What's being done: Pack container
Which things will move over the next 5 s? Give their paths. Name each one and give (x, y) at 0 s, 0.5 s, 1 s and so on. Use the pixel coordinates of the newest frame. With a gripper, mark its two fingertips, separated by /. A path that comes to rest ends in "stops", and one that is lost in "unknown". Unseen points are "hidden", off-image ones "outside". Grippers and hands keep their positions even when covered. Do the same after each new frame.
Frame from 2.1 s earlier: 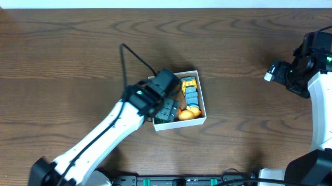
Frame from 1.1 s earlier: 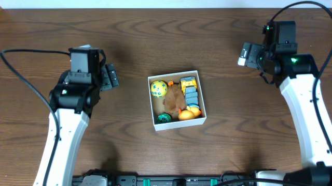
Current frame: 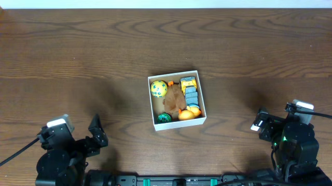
robot's left gripper: (68, 119)/(100, 113) (61, 123)/(92, 112) stops
robot's right gripper: (261, 106)/(292, 115) (265, 89)/(299, 95) (242, 89)/(275, 85) (267, 102)/(302, 109) (269, 107)/(302, 115) (264, 112)/(297, 119) (261, 129)/(293, 134) (260, 127)/(293, 131) (254, 108)/(287, 108) (253, 98)/(286, 97) (246, 104)/(275, 103)

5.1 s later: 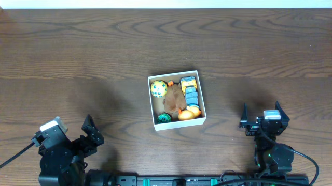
robot's left gripper: (62, 125)/(92, 114) (62, 125)/(92, 114) (62, 125)/(92, 114) (65, 134)/(95, 123) (71, 126)/(100, 118) (79, 106)/(110, 105) (87, 101)/(116, 103) (86, 100)/(115, 102) (89, 102)/(118, 104) stops

